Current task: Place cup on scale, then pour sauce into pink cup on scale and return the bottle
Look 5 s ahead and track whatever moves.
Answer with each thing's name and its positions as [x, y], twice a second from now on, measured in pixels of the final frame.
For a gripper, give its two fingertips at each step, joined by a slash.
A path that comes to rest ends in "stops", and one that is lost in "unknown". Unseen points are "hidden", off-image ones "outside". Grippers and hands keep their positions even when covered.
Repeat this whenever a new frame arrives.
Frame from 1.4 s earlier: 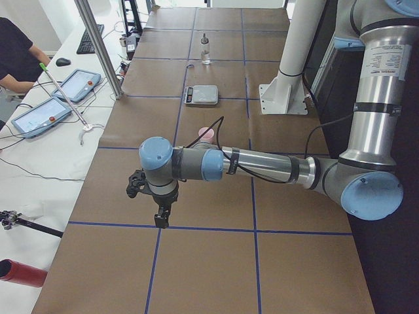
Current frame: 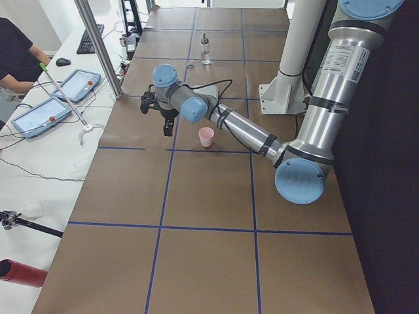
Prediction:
pink cup: [206, 137] [206, 137] [206, 137] [206, 137] [206, 137] [206, 134] [205, 132] [199, 113] [199, 91] [204, 82] [205, 84]
robot's left gripper: [171, 135]/[175, 118] [196, 137]/[196, 123] [205, 142]/[203, 128] [205, 148]/[204, 134] [206, 148]/[204, 135] [209, 147]/[208, 135] [209, 140]/[209, 140] [201, 121]/[201, 120] [201, 91]/[201, 90] [208, 85]/[208, 85] [209, 88]/[209, 88]

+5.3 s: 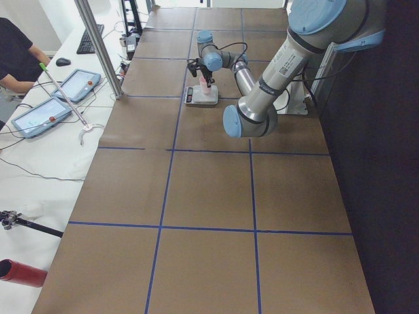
robot's left gripper: [209, 88]/[209, 87] [209, 89]/[208, 88] [208, 89]/[207, 89] [207, 89]/[203, 81] [207, 79]/[202, 68] [195, 78]/[191, 65] [177, 88]/[176, 74] [159, 114]/[165, 100] [155, 131]/[163, 117] [154, 147]/[164, 134] [154, 151]/[164, 137]
robot's right gripper: [202, 4]/outside [201, 4]/outside [201, 4]/[202, 0] [199, 3]/outside [198, 1]/outside [210, 4]/[211, 1] [219, 19]/[221, 15] [218, 34]/[221, 30] [214, 45]/[216, 40] [210, 51]/[212, 44] [208, 54]/[211, 47]

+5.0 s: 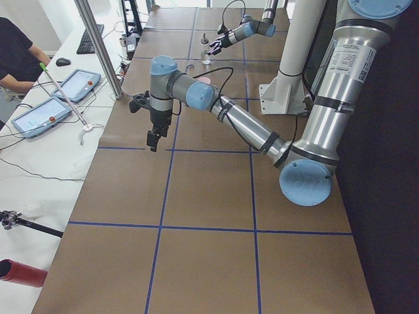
clear glass sauce bottle: [205, 50] [204, 50] [204, 50] [202, 49] [198, 45] [196, 44] [197, 43] [197, 48] [198, 52] stops
robot's left gripper: [154, 151]/[164, 138] [153, 151]/[163, 138] [153, 151]/[163, 138] [153, 151]/[163, 137] [153, 152]/[163, 139] [148, 163]/[159, 149] [147, 178]/[159, 163] [157, 204]/[169, 186] [163, 208]/[173, 189] [161, 205]/[171, 187] [159, 207]/[170, 188]
robot's right gripper: [208, 55]/[210, 47] [204, 56]/[206, 48] [201, 55]/[203, 47] [198, 53]/[200, 48] [194, 49]/[195, 43] [191, 50]/[190, 42] [194, 53]/[192, 43] [196, 55]/[194, 44] [196, 61]/[194, 51] stops

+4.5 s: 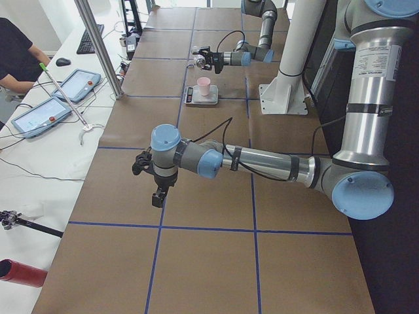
clear glass sauce bottle: [198, 57] [198, 55] [198, 54] [198, 53] [198, 55] [198, 57] [200, 57] [202, 52] [204, 46] stops
robot's left gripper: [161, 205]/[171, 187] [159, 207]/[170, 188] [159, 207]/[170, 188] [159, 206]/[170, 188] [158, 207]/[169, 187] [157, 205]/[168, 186] [156, 204]/[167, 185] [154, 203]/[165, 184] [152, 200]/[164, 181] [151, 198]/[162, 180] [149, 197]/[161, 179]
robot's right gripper: [195, 64]/[194, 55] [194, 61]/[193, 53] [194, 58]/[193, 52] [194, 57]/[193, 51] [194, 60]/[193, 52] [195, 64]/[194, 54] [196, 65]/[195, 54] [201, 57]/[199, 47] [200, 50]/[200, 44] [200, 47]/[200, 42] [200, 46]/[201, 41]

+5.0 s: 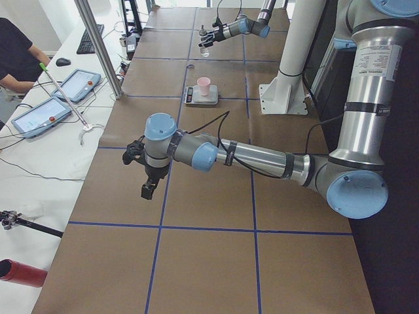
robot's right gripper: [200, 46]/[201, 41] [198, 47]/[200, 42] [198, 50]/[200, 46] [198, 51]/[200, 46] [198, 51]/[200, 46] [199, 53]/[202, 46] [202, 54]/[204, 47] [207, 52]/[209, 45] [216, 52]/[219, 45] [225, 44]/[227, 37] [223, 25]/[224, 20]

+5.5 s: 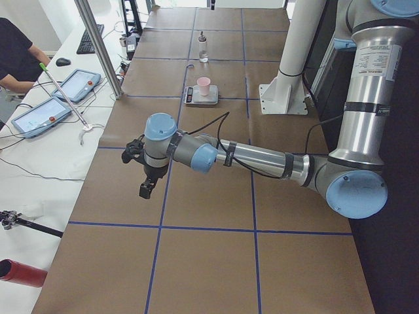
robot's left gripper: [147, 197]/[160, 179] [149, 201]/[161, 182] [151, 213]/[165, 194] [171, 246]/[183, 224] [174, 248]/[185, 226] [172, 247]/[184, 225] [172, 246]/[181, 223] [168, 242]/[177, 218] [166, 236]/[174, 213] [165, 231]/[174, 209] [167, 226]/[175, 204]
robot's right gripper: [213, 11]/[213, 8] [209, 6]/[207, 1] [211, 7]/[208, 1] [212, 9]/[210, 4] [213, 7]/[212, 2] [213, 6]/[212, 1] stops

